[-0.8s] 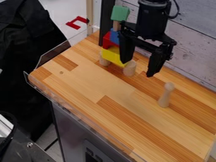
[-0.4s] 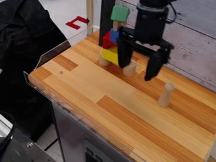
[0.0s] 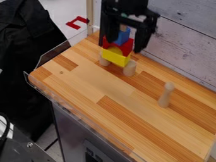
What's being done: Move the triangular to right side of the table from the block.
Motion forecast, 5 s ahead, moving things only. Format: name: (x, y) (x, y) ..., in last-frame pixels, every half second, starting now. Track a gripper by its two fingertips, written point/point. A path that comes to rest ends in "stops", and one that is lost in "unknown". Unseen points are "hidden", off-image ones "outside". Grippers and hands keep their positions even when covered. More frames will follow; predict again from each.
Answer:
green triangular block: (120, 14) (120, 14) (120, 14) (120, 14) (120, 14) (118, 13) (122, 9) (134, 14) (151, 60) (157, 100) (158, 119)
black robot gripper: (110, 42)/(136, 52) (103, 20)/(130, 27) (100, 8)/(126, 13) (102, 11)/(127, 16) (104, 16)/(129, 20) (106, 17)/(125, 19) (112, 12)/(129, 15) (122, 17)/(141, 22) (139, 60)/(158, 68) (146, 100)/(164, 109) (147, 118)/(163, 129)

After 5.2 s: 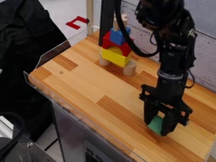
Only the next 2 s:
green triangular block: (158, 125) (158, 129) stops
black robot gripper: (148, 124)/(163, 136) (147, 127)/(162, 139) (141, 115)/(164, 132) (133, 70)/(159, 84) (119, 44)/(145, 55)

